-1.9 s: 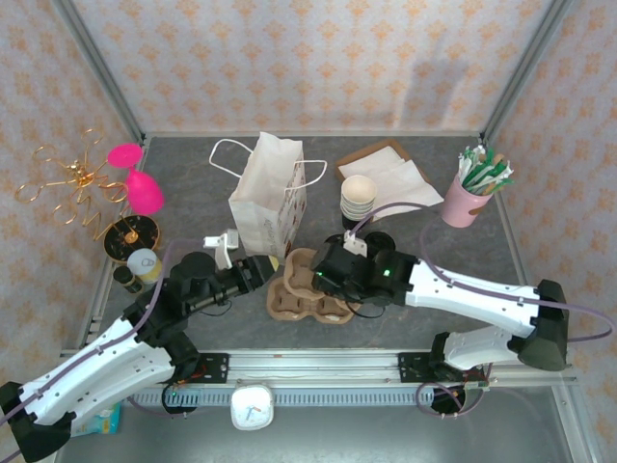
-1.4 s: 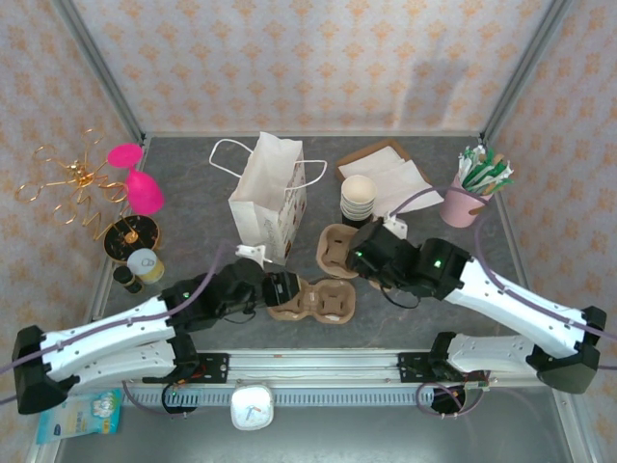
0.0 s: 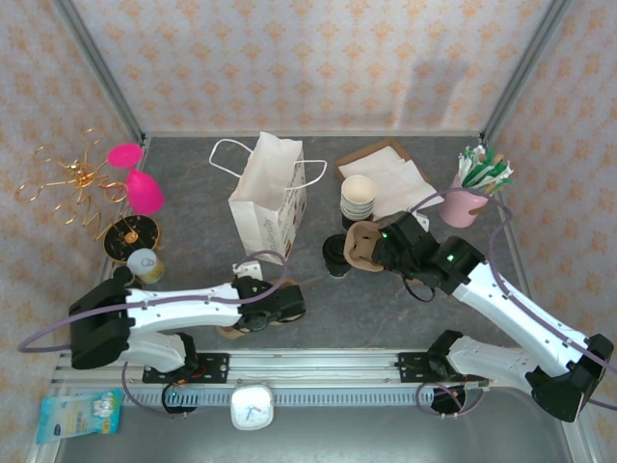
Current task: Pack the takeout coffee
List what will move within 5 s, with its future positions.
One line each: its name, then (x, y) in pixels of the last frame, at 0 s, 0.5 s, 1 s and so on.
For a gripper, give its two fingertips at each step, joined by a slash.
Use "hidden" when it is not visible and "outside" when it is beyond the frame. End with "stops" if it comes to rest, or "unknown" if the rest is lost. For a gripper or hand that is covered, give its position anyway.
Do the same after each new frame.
brown pulp cup carrier: (388, 250) (392, 248) (395, 246) (393, 242) (389, 227) (384, 200) (378, 195) (378, 192) (379, 189) (379, 187) (376, 185)
brown pulp cup carrier: (258, 309) (257, 307) (248, 306) (227, 306) (214, 305) stops
white paper bag: (270, 199) (270, 199) (270, 199) (270, 199) (270, 199) (270, 199) (270, 199) (270, 199) (276, 211) (283, 226) (289, 238)
robot's left gripper: (242, 300)/(264, 296) (310, 299)/(332, 297) (306, 317)/(327, 315) (261, 289)/(282, 284) (232, 273)/(251, 265) (228, 228)/(247, 210) (245, 221)/(260, 198) (251, 216)/(262, 195) (247, 214)/(250, 208) (248, 225)/(248, 225) (260, 249)/(260, 249)
robot's right gripper: (381, 250)/(397, 255) (386, 247)/(402, 253) (389, 245)/(405, 251) (387, 241)/(403, 247) (384, 227)/(400, 232) (375, 199)/(392, 203) (368, 193)/(384, 196) (368, 190)/(385, 192) (370, 184)/(387, 185) (371, 181)/(389, 182) (362, 186)/(379, 186)

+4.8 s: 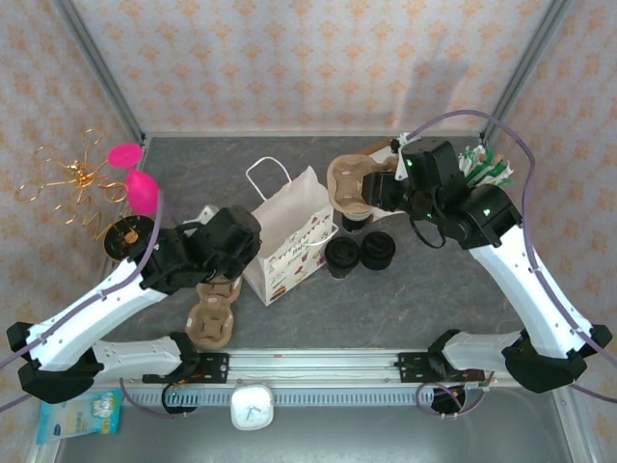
brown pulp cup carrier: (379, 186) (371, 183) (350, 181) (328, 185) (312, 193) (296, 202) (289, 206) stops
robot's left gripper: (253, 242)/(253, 242) (255, 256)/(255, 255) (252, 261)/(263, 246) (236, 252)/(249, 237) (239, 246)/(250, 231) (241, 247)/(248, 238) (241, 241)/(249, 231) (248, 239)/(253, 232) (244, 226)/(244, 225) stops
robot's right gripper: (367, 183)/(385, 184) (358, 187)/(375, 186) (344, 180)/(361, 178) (292, 194)/(308, 189) (280, 207)/(295, 202) (286, 208)/(301, 203) (288, 209)/(303, 204) (289, 208)/(303, 204) (285, 214)/(300, 208) (286, 208)/(301, 202) (288, 207)/(302, 201)

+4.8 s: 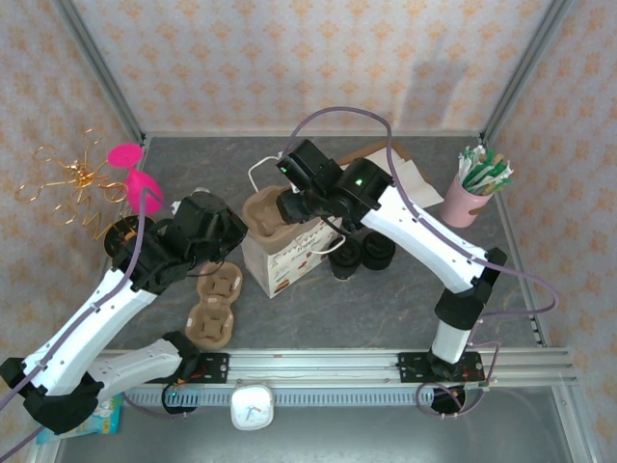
brown pulp cup carrier: (286, 206) (285, 211) (283, 215) (280, 217) (278, 220) (278, 225) (279, 228) (277, 227) stops
white paper bag: (289, 233) (288, 234) (286, 234) (284, 231) (283, 230) (283, 231) (284, 233) (281, 231) (279, 228) stops
robot's left gripper: (242, 225)/(242, 225) (239, 225)/(239, 225) (236, 228)/(236, 228) (234, 228)/(235, 227) (238, 229)/(239, 228) (243, 234)/(244, 233) (238, 236)/(238, 236) (240, 237)/(240, 237) (238, 237)/(241, 231) (210, 223)/(228, 208) (230, 211)/(253, 208)
robot's right gripper: (287, 207)/(301, 201) (288, 213)/(302, 206) (287, 217)/(301, 209) (291, 222)/(304, 214) (279, 222)/(293, 215) (277, 228)/(290, 220) (281, 234)/(293, 226) (274, 229)/(287, 220) (275, 225)/(288, 217) stops

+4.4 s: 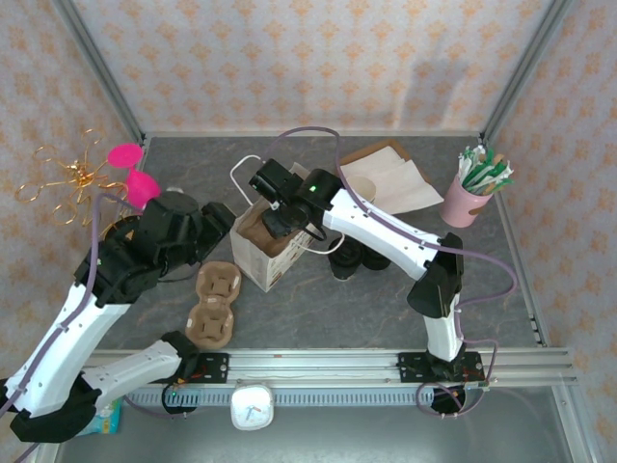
brown pulp cup carrier: (275, 224) (276, 223) (277, 222) (278, 222) (279, 225) (280, 227) (281, 228) (283, 232) (284, 234) stops
robot's left gripper: (215, 233)/(230, 216) (227, 212)/(250, 207) (234, 206)/(252, 205) (230, 205)/(236, 204) (242, 211)/(242, 211) (245, 215)/(246, 215) (245, 215)/(246, 215) (252, 218)/(252, 218) (250, 218)/(250, 218) stops
robot's right gripper: (275, 225)/(288, 217) (275, 225)/(288, 217) (277, 223)/(290, 215) (277, 223)/(290, 215) (278, 226)/(291, 218) (277, 230)/(291, 221) (279, 233)/(292, 224) (278, 234)/(292, 225) (274, 239)/(292, 227) (269, 238)/(294, 221) (263, 227)/(295, 208)

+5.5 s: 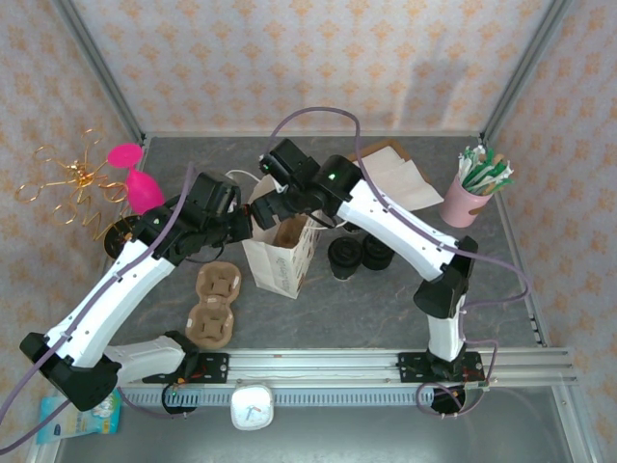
black lidded coffee cup: (344, 258) (344, 258) (344, 258) (344, 258) (344, 258) (344, 258) (344, 258) (346, 258) (349, 260) (359, 260) (368, 247)
robot's left gripper: (246, 223)/(247, 223) (246, 223)/(247, 223) (241, 224)/(251, 221) (222, 215)/(245, 209) (213, 216)/(237, 211) (217, 222)/(241, 216) (225, 221)/(247, 215) (226, 221)/(249, 216) stops
robot's right gripper: (263, 214)/(298, 195) (263, 211)/(299, 193) (265, 191)/(304, 177) (329, 196)/(373, 197) (353, 251)/(390, 254) (334, 248)/(366, 252) (333, 249)/(361, 251) (334, 247)/(362, 248) (337, 248)/(361, 249) (350, 248)/(374, 249) (370, 229)/(395, 234)

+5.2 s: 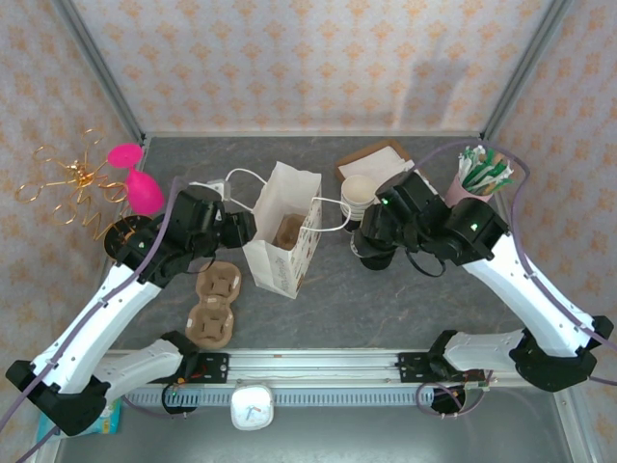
brown pulp cup carrier: (285, 241) (285, 241) (284, 243) (281, 251) (284, 252) (287, 250) (299, 243) (326, 258) stops
white paper bag: (281, 230) (281, 230) (281, 230) (279, 237) (282, 239) (288, 238) (302, 225) (327, 243) (328, 244) (328, 249) (330, 250)
black lidded coffee cup: (370, 237) (382, 203) (364, 190) (354, 183) (338, 183) (320, 186) (318, 187) (327, 192) (334, 207) (320, 212) (325, 213)
robot's left gripper: (233, 223)/(250, 221) (240, 221)/(248, 221) (246, 227)/(247, 227) (243, 234)/(243, 234) (243, 235)/(243, 235) (254, 227)/(254, 227) (272, 226)/(272, 226) (297, 242)/(297, 241) (306, 253)/(306, 252) (306, 254)/(306, 254) (306, 260)/(312, 253)
robot's right gripper: (372, 221)/(397, 226) (388, 185)/(413, 192) (365, 173)/(391, 177) (356, 168)/(383, 171) (347, 170)/(372, 171) (322, 168)/(346, 168) (319, 169)/(343, 171) (323, 175)/(347, 176) (327, 193)/(351, 193) (312, 198)/(336, 198) (317, 200)/(340, 200)

